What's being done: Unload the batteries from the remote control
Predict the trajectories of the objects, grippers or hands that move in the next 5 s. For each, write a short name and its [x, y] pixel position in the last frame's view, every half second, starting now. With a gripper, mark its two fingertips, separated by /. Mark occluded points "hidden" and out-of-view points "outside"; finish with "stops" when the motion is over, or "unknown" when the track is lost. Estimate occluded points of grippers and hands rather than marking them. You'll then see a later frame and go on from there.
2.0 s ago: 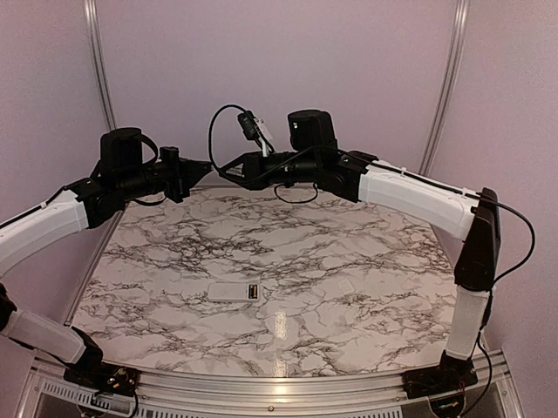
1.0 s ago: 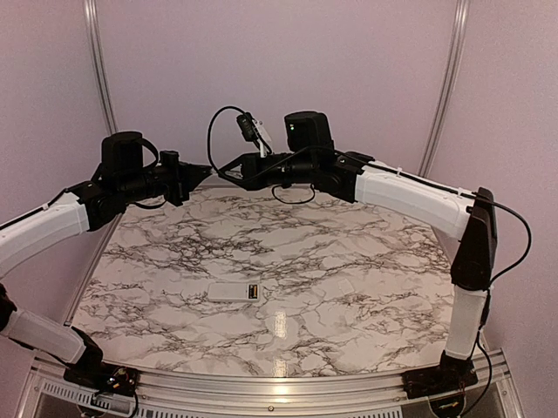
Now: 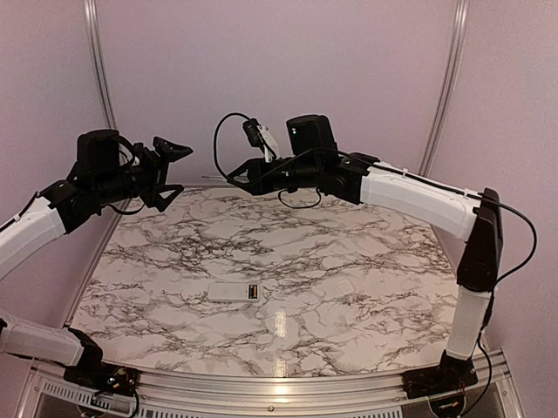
white remote control: [234, 292] [234, 292] [234, 292] [234, 292] [234, 292] [234, 292] [234, 292] [235, 292] [242, 301] [246, 309] [246, 309]
clear-handled screwdriver: [227, 179] [243, 188] [272, 220] [296, 248] [301, 254] [301, 256] [300, 251] [303, 250] [309, 253] [311, 264] [312, 263]
black and gold battery: [251, 292] [251, 292] [251, 292] [251, 292] [251, 292] [251, 292] [251, 292] [252, 292] [258, 297] [262, 304] [262, 304]
black and gold battery: [255, 292] [255, 292] [255, 292] [255, 292] [255, 292] [255, 292] [256, 292] [256, 291] [263, 296] [267, 302] [267, 302]
robot's left gripper: [182, 188]/[191, 150] [170, 208]/[193, 200] [195, 238]/[208, 263] [209, 264]/[211, 296] [214, 278]/[213, 307] [224, 269]/[224, 297] [226, 281]/[224, 306] [228, 285]/[227, 303] [235, 299]/[238, 316] [234, 299]/[241, 323] [225, 286]/[241, 314]
robot's right gripper: [228, 180]/[231, 179] [246, 190]/[248, 189] [273, 221]/[276, 220] [294, 248]/[298, 247] [300, 254]/[303, 254] [300, 258]/[303, 258] [298, 251]/[301, 251] [301, 250]/[304, 250] [309, 252]/[312, 252] [310, 263]/[313, 263] [311, 262]/[315, 262]

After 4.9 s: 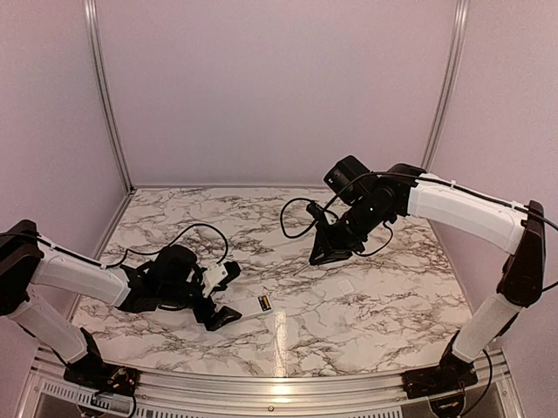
white remote control: [246, 309] [246, 309] [246, 309] [246, 309] [246, 309] [246, 309] [247, 309] [242, 304] [241, 300] [241, 284] [245, 283]
clear-handled screwdriver: [312, 263] [311, 262] [311, 262] [311, 262] [311, 261] [311, 260] [310, 262] [303, 265] [295, 264] [293, 252] [291, 249]
black and gold battery: [262, 304] [262, 304] [262, 304] [262, 304] [262, 304] [262, 304] [264, 305] [258, 299] [256, 295] [258, 280] [263, 280]
black and gold battery: [267, 302] [267, 302] [267, 302] [267, 302] [267, 302] [267, 302] [268, 304] [262, 298] [261, 294] [262, 279] [267, 279]
robot's left gripper: [226, 288]/[240, 317] [221, 284]/[237, 312] [218, 279]/[235, 307] [230, 289]/[241, 319] [234, 295]/[242, 325] [238, 298]/[244, 324] [241, 302]/[245, 320] [236, 296]/[242, 315] [233, 291]/[239, 311] [231, 272]/[237, 294] [240, 270]/[242, 294]
robot's right gripper: [312, 261]/[315, 261] [310, 260]/[313, 260] [310, 261]/[313, 261] [311, 259]/[314, 259] [311, 259]/[314, 259] [310, 258]/[313, 258] [309, 260]/[312, 260] [301, 264]/[305, 264] [293, 264]/[296, 263] [292, 251]/[294, 248] [288, 250]/[289, 247]

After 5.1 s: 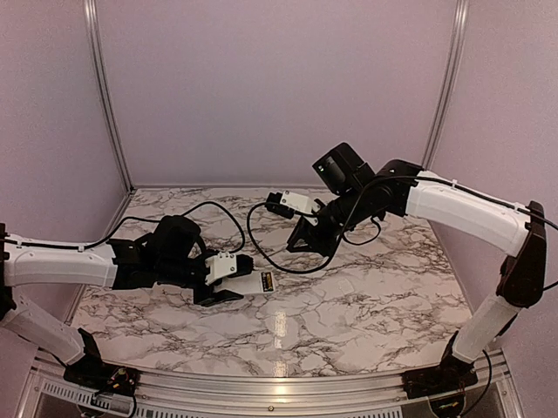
white remote control: [247, 284] [243, 289] [242, 287] [241, 286] [240, 285] [239, 284] [238, 284] [238, 283] [238, 283] [237, 284] [234, 286]
clear-handled screwdriver: [290, 249] [289, 262] [285, 263] [282, 260] [279, 262] [278, 262] [279, 261] [277, 260] [277, 260] [276, 261] [274, 264]
black and gold battery: [265, 281] [262, 288] [261, 286] [260, 285] [259, 284] [258, 282] [257, 281] [257, 281] [257, 281] [257, 283] [254, 285]
black and gold battery: [269, 281] [266, 287] [265, 285] [264, 284] [263, 283] [262, 282] [262, 281] [262, 280] [262, 280] [261, 282] [258, 285]
robot's left gripper: [240, 273]/[242, 297] [237, 279]/[238, 303] [236, 276]/[238, 300] [235, 276]/[236, 300] [234, 276]/[236, 299] [232, 275]/[235, 298] [232, 274]/[235, 298] [231, 274]/[235, 298] [231, 275]/[235, 298] [231, 275]/[234, 298] [229, 277]/[230, 301]
robot's right gripper: [289, 249]/[289, 246] [289, 263]/[289, 259] [285, 265]/[286, 261] [282, 261]/[282, 257] [280, 264]/[281, 261] [277, 261]/[278, 257] [280, 261]/[281, 258] [277, 261]/[278, 258] [276, 261]/[277, 258] [276, 262]/[276, 259] [273, 266]/[273, 263]

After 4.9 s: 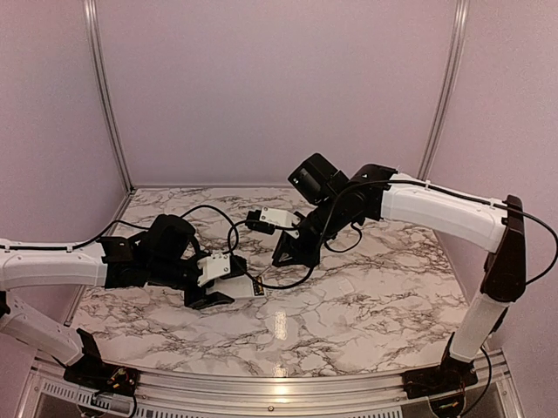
clear-handled screwdriver: [275, 263] [270, 266] [272, 264] [273, 257] [272, 254] [272, 251] [273, 254] [272, 256] stops
robot's left gripper: [231, 277]/[233, 301] [226, 272]/[225, 297] [224, 268]/[223, 293] [226, 271]/[227, 296] [228, 271]/[229, 295] [230, 273]/[233, 297] stops
robot's right gripper: [274, 265]/[275, 261] [269, 268]/[269, 265] [272, 265]/[272, 262] [274, 257]/[274, 254] [273, 256]/[274, 252] [272, 252]/[273, 248] [272, 255]/[273, 252] stops

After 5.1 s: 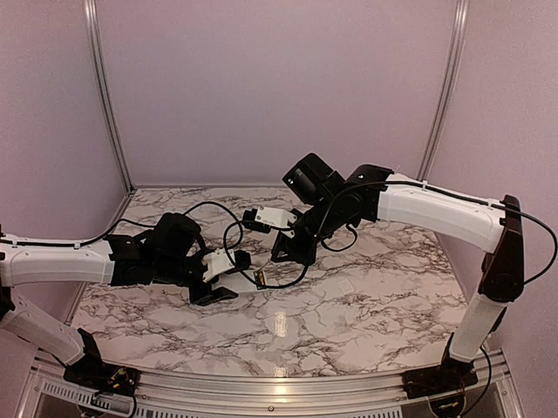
white remote control: [239, 282] [239, 281] [234, 282] [226, 286] [222, 281] [220, 278] [220, 276] [218, 274] [219, 268] [220, 262] [219, 260]
clear-handled screwdriver: [273, 259] [270, 257] [268, 259] [263, 260] [260, 256] [259, 254] [258, 253] [257, 252] [257, 254] [258, 258] [261, 262]
black and gold battery: [258, 280] [258, 279] [254, 280] [246, 284] [243, 281] [241, 279] [241, 276] [240, 275] [241, 269] [249, 274] [273, 293]
black and gold battery: [262, 280] [262, 279] [258, 281] [250, 285] [248, 281] [245, 279] [245, 276] [244, 275] [244, 268] [245, 261] [243, 257]
robot's left gripper: [233, 273]/[236, 296] [233, 272]/[236, 295] [228, 272]/[230, 296] [222, 273]/[222, 298] [220, 267]/[218, 292] [218, 263]/[216, 288] [217, 261]/[215, 286] [216, 259]/[214, 284] [216, 256]/[215, 281] [217, 249]/[218, 274] [214, 248]/[216, 273]
robot's right gripper: [274, 258]/[275, 255] [271, 258]/[272, 254] [267, 260]/[268, 257] [262, 262]/[262, 258] [259, 257]/[259, 254] [259, 256]/[259, 252] [258, 254]/[259, 251] [258, 253]/[258, 250] [256, 253]/[257, 250] [258, 261]/[258, 258] [259, 261]/[260, 258]

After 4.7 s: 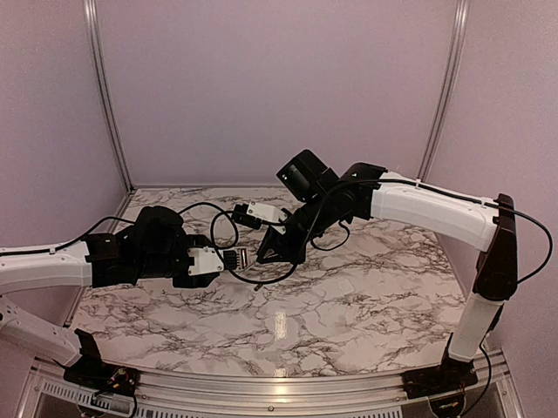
white remote control: [220, 260] [219, 260] [213, 258] [210, 250] [208, 230] [211, 238] [219, 244] [230, 239] [229, 245] [230, 248] [231, 250]
clear-handled screwdriver: [259, 260] [262, 264] [262, 257] [269, 236] [280, 211] [282, 207] [276, 203] [274, 225] [272, 225] stops
black and gold battery: [259, 286] [283, 297] [296, 295] [302, 291] stops
black and gold battery: [244, 259] [242, 256] [235, 251] [229, 240] [225, 217] [228, 225] [237, 233] [248, 227] [247, 234] [247, 238] [248, 241]
robot's left gripper: [216, 248]/[217, 273] [213, 249]/[216, 274] [202, 247]/[210, 272] [198, 243]/[209, 266] [193, 224]/[209, 245] [197, 233]/[211, 253] [206, 239]/[219, 260] [218, 235]/[233, 253] [216, 241]/[231, 259] [218, 244]/[232, 262] [218, 247]/[232, 265]
robot's right gripper: [259, 261]/[259, 258] [260, 263]/[261, 260] [261, 258]/[262, 255] [269, 238]/[271, 235] [279, 210]/[282, 208] [282, 205]/[285, 204] [277, 201]/[280, 200] [273, 225]/[276, 224] [272, 224]/[275, 223] [268, 226]/[271, 225] [267, 226]/[271, 226]

